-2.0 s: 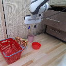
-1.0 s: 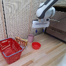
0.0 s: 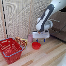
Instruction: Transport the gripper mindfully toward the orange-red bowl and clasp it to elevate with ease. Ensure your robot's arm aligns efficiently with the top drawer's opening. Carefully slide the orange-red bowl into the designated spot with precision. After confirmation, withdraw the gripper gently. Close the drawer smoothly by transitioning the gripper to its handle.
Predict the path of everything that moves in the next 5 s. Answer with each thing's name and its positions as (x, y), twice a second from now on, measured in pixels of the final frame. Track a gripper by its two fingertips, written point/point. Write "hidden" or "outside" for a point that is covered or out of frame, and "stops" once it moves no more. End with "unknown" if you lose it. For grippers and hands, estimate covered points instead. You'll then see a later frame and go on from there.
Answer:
orange-red bowl: (36, 46) (36, 46) (36, 46) (36, 45) (35, 44) (35, 39) (35, 33) (36, 26) (36, 18) (39, 10) (44, 4)
gripper: (45, 41)/(39, 41) (45, 44)/(39, 44) (44, 45)/(38, 46) (43, 46)/(39, 46) (41, 44)/(40, 44) (40, 38)/(40, 38) (40, 32)/(40, 32) (41, 26)/(40, 26) (41, 18)/(41, 18) (44, 10)/(44, 10) (50, 3)/(49, 3)

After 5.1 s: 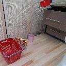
orange-red bowl: (45, 3) (51, 3) (56, 5) (59, 6) hidden hidden hidden hidden hidden hidden hidden
gripper: (51, 2)/(51, 2) (57, 2)/(56, 2) (62, 4)/(62, 4) (65, 6)/(65, 6) outside/(62, 6) outside/(60, 3) outside/(60, 2) (64, 1)/(56, 3) (61, 3)/(53, 5) (62, 2)/(54, 6) (62, 2)/(55, 7)

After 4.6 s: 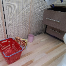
brown drawer with metal handle: (56, 19) (56, 19) (56, 19) (56, 19) (56, 19) (56, 19) (56, 19) (56, 18) (57, 18) (58, 17) (60, 16)
gripper: (62, 2)/(54, 6) (62, 2)/(55, 8) (58, 6)/(52, 12) (53, 12)/(48, 18) (52, 13)/(49, 19) (52, 15)/(49, 21) (52, 17)/(50, 22) (51, 18)/(51, 20) (52, 17)/(51, 18) (54, 17)/(54, 18) (57, 16)/(57, 17)

